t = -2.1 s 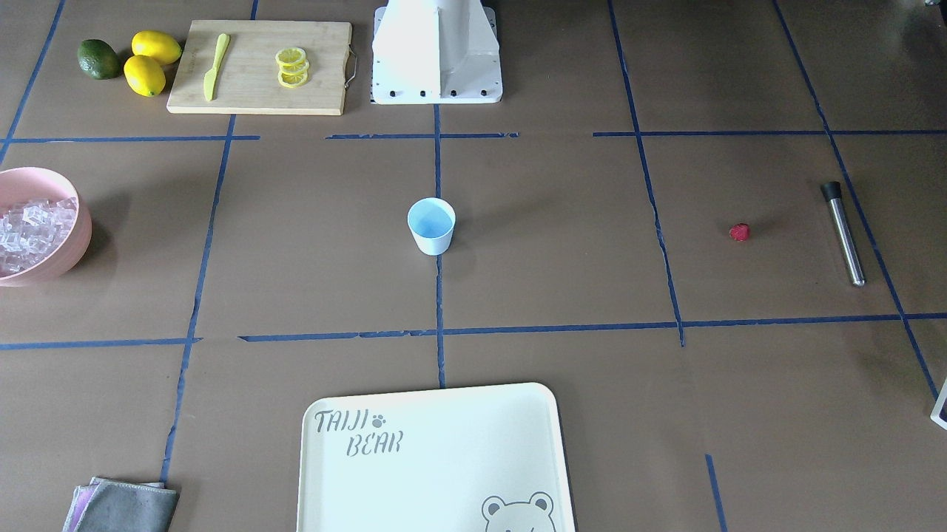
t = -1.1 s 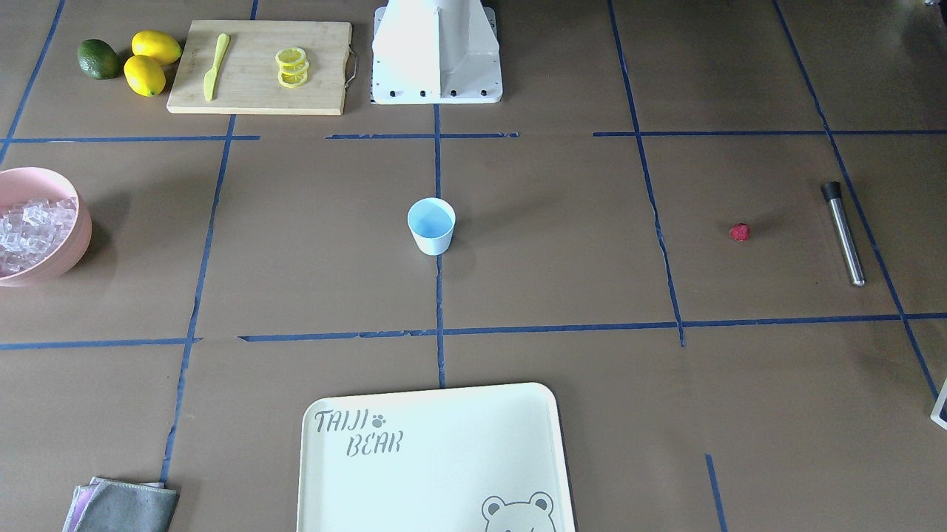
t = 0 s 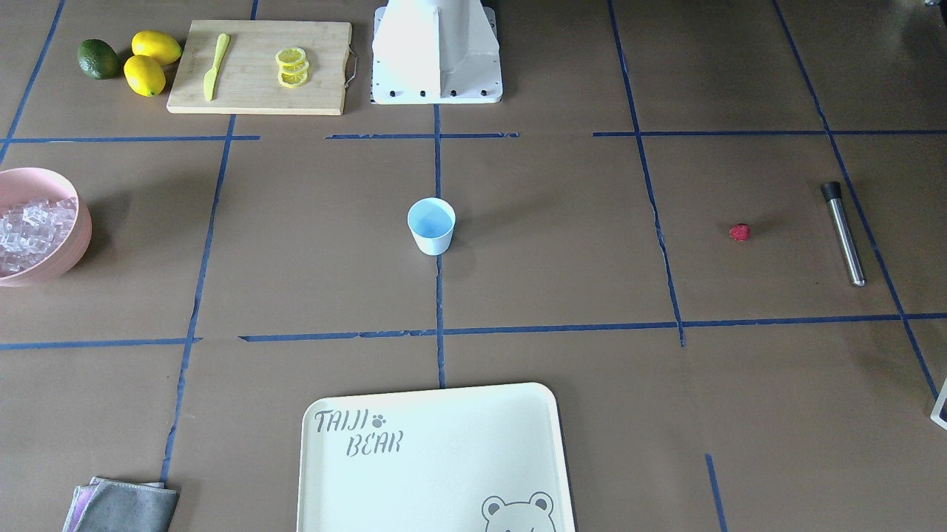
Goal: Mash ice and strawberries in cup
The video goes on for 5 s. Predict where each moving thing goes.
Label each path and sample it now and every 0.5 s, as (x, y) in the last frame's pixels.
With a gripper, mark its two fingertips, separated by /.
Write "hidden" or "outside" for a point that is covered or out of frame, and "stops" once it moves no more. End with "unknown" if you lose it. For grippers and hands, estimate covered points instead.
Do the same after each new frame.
clear ice cube: (31, 217) (31, 217) (31, 217) (31, 217) (31, 217) (31, 217) (30, 211) (28, 201) (87, 193) (213, 185) (338, 177)
robot's right gripper: outside (14, 193)/outside (36, 200)/outside (51, 206)/(13, 207) (49, 211)/(10, 213) (55, 217)/(17, 218) (56, 220)/(22, 222) (47, 213)/(33, 214) (41, 183)/(26, 184) (154, 185)/(138, 186) (343, 186)/(329, 185)

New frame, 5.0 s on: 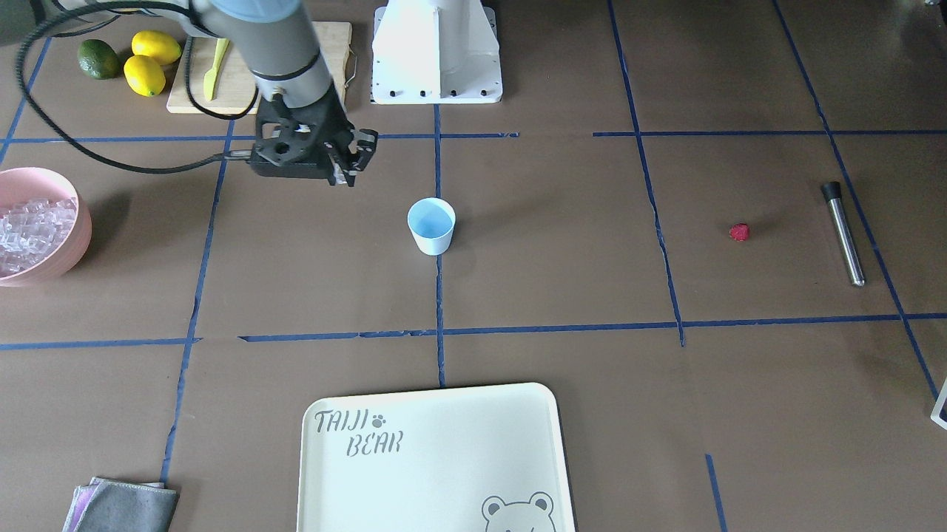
robot's right gripper: (346, 187)/(331, 186) (425, 217)/(412, 215) (445, 226)/(432, 225) (443, 226)/(430, 225) (445, 226)/(427, 224) (455, 225)/(418, 221) (465, 222)/(411, 216) (440, 207)/(381, 201) (272, 168)/(204, 169) (80, 164)/(9, 167) (21, 195)/outside

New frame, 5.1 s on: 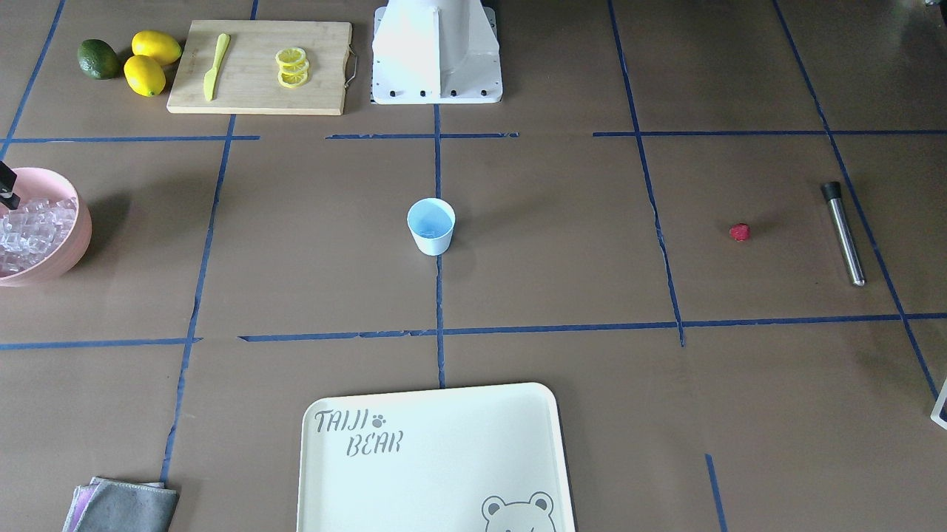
robot's right gripper: (18, 203)/outside (7, 220)/outside (13, 221)/outside (21, 221)/outside (21, 226)/outside (22, 228)/outside (21, 227)/outside (17, 228)/outside (8, 218)/outside (15, 175)/outside (157, 190)/(141, 190)

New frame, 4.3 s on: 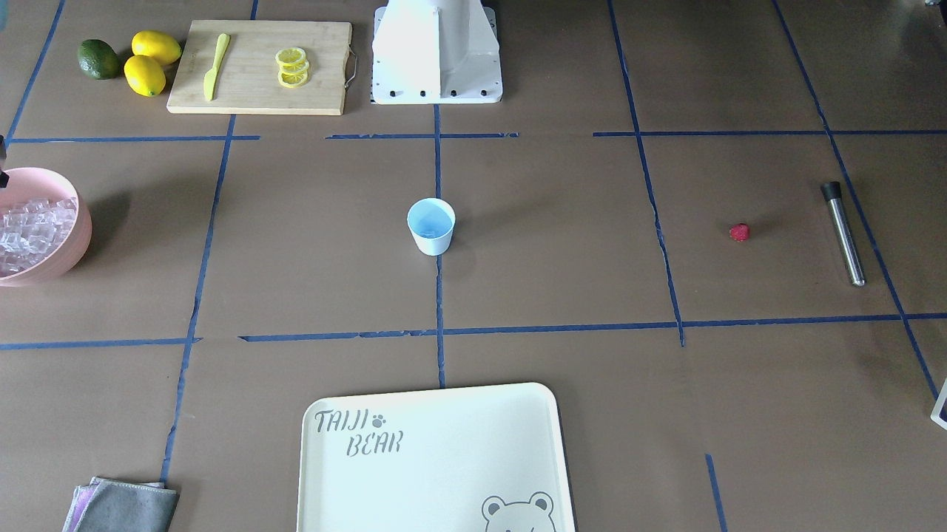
clear ice cube: hidden hidden hidden (375, 196) (424, 207) (432, 209) hidden hidden hidden hidden hidden
robot's right gripper: (6, 184)/outside (79, 185)/(62, 186) (284, 191)/(269, 190) (407, 206)/(393, 204) (440, 213)/(426, 211) (441, 215)/(428, 213) (446, 215)/(421, 212) (456, 215)/(410, 208) (445, 214)/(388, 206) (322, 180)/(259, 177) (172, 169)/(103, 167)

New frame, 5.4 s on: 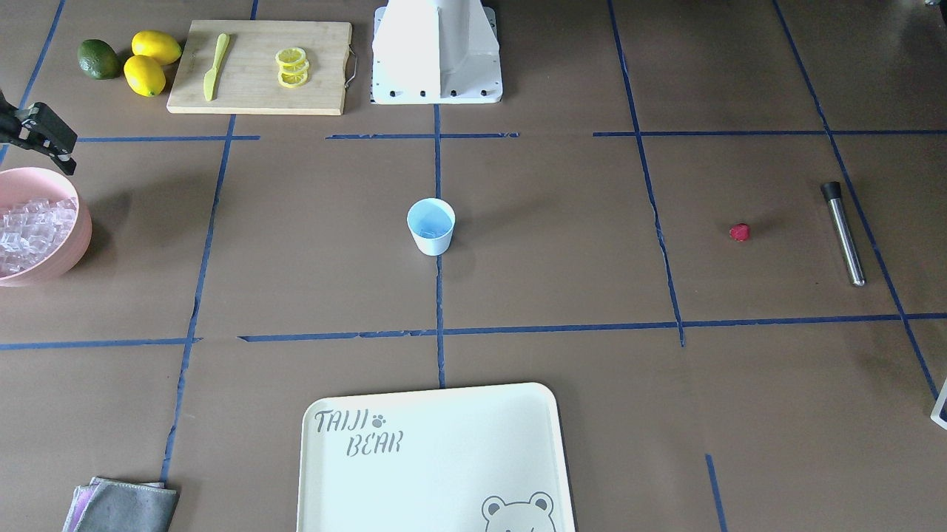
clear ice cube: (16, 244) (16, 244) (16, 244) (16, 244) (16, 244) (16, 244) (16, 244) (62, 229) (113, 212) (165, 195) (260, 199)
robot's right gripper: (72, 172)/(2, 173) (50, 200)/outside (41, 216)/outside (37, 227)/outside (39, 237)/outside (38, 239)/outside (37, 240)/outside (26, 240)/(11, 241) (11, 201)/outside (140, 197)/(124, 197) (356, 198)/(341, 196)

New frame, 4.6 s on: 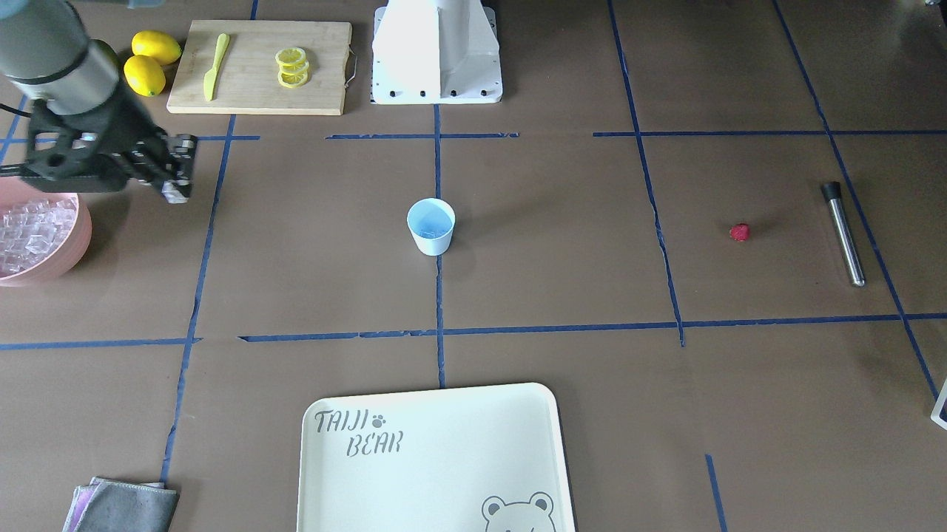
clear ice cube: (175, 192) (280, 201) (385, 210) (436, 215) (433, 215) (431, 217) (431, 223) (431, 228) stops
robot's left gripper: outside outside outside outside outside outside outside outside (903, 178)/(847, 172) (801, 206)/(752, 206) (774, 229)/(728, 231)
robot's right gripper: (183, 195)/(167, 195) (383, 202)/(369, 201) (445, 220)/(432, 218) (443, 220)/(430, 218) (439, 219)/(426, 217) (446, 219)/(419, 214) (457, 218)/(411, 209) (460, 203)/(403, 195) (377, 211)/(314, 208) (168, 238)/(92, 246) (31, 229)/outside

